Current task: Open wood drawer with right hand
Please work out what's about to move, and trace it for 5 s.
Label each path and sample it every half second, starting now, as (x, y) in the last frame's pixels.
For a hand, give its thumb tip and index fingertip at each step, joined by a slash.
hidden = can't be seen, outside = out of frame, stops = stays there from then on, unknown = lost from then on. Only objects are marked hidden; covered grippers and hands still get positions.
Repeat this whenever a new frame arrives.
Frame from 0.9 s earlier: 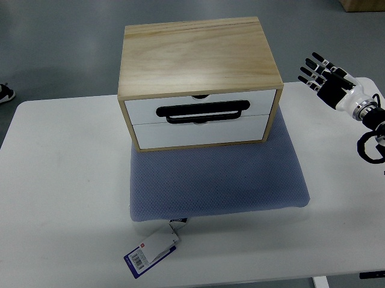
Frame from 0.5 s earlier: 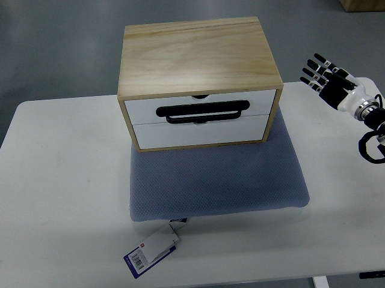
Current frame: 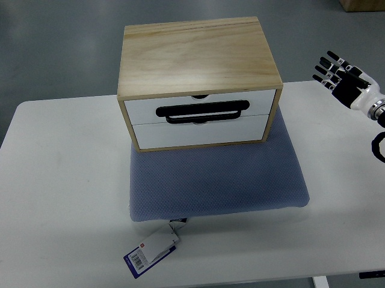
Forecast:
black and white robot hand: (348, 68)/(328, 52) (384, 46)/(371, 31) (375, 43)/(364, 13) (352, 54)/(335, 7) (288, 114)/(255, 55) (258, 137)/(220, 82) (237, 151)/(197, 103) (227, 150)/(191, 105) (224, 152)/(192, 107) (224, 155)/(192, 113) (224, 160)/(190, 118)

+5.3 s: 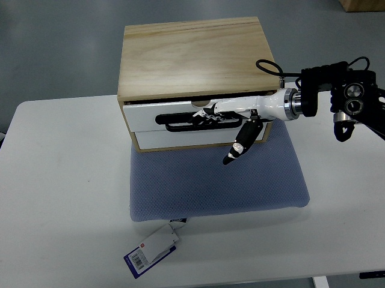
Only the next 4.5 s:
white-fronted wooden drawer with black handle: (200, 113) (204, 117) (204, 121) stops
black and white robot hand: (224, 163)/(189, 121) (231, 174)/(195, 132) (236, 182)/(197, 139) (239, 189)/(198, 145) (243, 179)/(201, 133) (248, 165)/(206, 118) (265, 125)/(228, 85) (324, 11)/(312, 2) (343, 33)/(328, 16) (332, 56)/(315, 46)

